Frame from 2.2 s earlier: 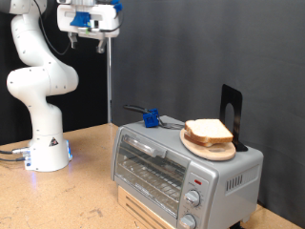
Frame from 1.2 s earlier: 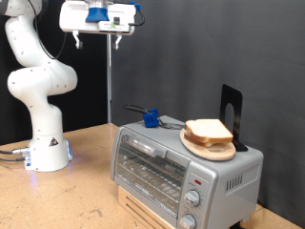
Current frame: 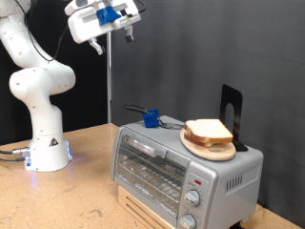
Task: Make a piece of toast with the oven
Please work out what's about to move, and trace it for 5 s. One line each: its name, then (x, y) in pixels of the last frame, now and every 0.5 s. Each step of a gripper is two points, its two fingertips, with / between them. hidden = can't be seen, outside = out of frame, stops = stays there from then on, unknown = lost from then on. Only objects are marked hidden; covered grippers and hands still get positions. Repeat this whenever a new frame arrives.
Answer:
glass oven door with grey handle: (149, 172) (149, 172) (149, 172) (149, 172) (149, 172) (149, 172) (149, 172) (148, 173) (140, 180) (129, 193) (122, 205)
gripper: (104, 53)/(128, 43) (98, 76)/(126, 69) (104, 72)/(129, 60) (105, 91)/(132, 79) (103, 96)/(130, 84) (103, 111)/(130, 99) (106, 132)/(133, 122) (105, 146)/(132, 137) (81, 153)/(111, 147) (55, 169)/(87, 167) (42, 189)/(75, 191)

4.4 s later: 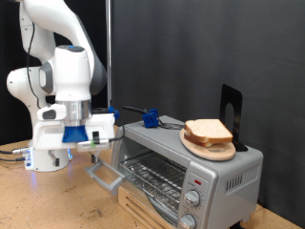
glass oven door with grey handle: (131, 190) (123, 203) (120, 212) (119, 215) (118, 217) stops
gripper: (60, 165)/(91, 162) (44, 185)/(76, 187) (41, 204)/(74, 206) (41, 208)/(74, 209) (42, 211)/(74, 213) (45, 210)/(77, 210) (48, 190)/(81, 183) (69, 177)/(96, 160) (83, 143)/(106, 121) (92, 127)/(113, 105) (117, 103)/(132, 83)

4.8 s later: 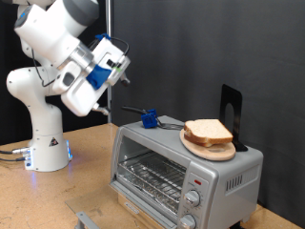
gripper: (110, 111)/(126, 87) (121, 97)/(135, 81) (136, 75)/(141, 67) (140, 62)/(146, 54) (136, 65)/(144, 56) (136, 79)/(145, 71) (139, 95)/(146, 88) (143, 111)/(148, 104) (148, 119)/(152, 111) stops

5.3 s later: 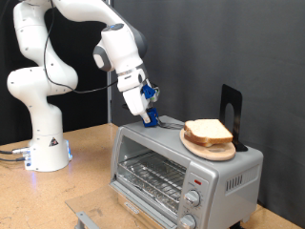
spatula with blue grip block: (152, 117) (153, 115) (153, 104) (151, 100) (151, 105) (151, 110) (151, 116) stops
gripper: (148, 121)/(152, 113) (149, 120)/(151, 114) (148, 106)/(151, 100) (146, 102)/(148, 96) (146, 112)/(149, 106) (147, 119)/(150, 113) (147, 122)/(151, 112) (145, 122)/(150, 112) stops

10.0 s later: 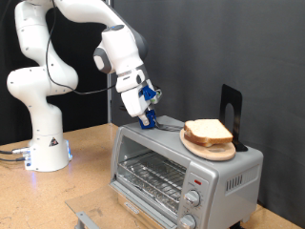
spatula with blue grip block: (149, 119) (149, 120) (148, 119) (148, 119) (148, 119) (148, 119) (148, 119) (148, 119) (148, 118) (148, 114) (147, 105)
gripper: (148, 122)/(152, 116) (147, 124)/(153, 115) (146, 124)/(151, 115) (146, 123)/(151, 114) (146, 122)/(151, 117) (145, 124)/(151, 117) (144, 124)/(151, 117) (144, 124)/(150, 117) (146, 122)/(149, 118) (146, 117)/(150, 112) (144, 108)/(147, 103)

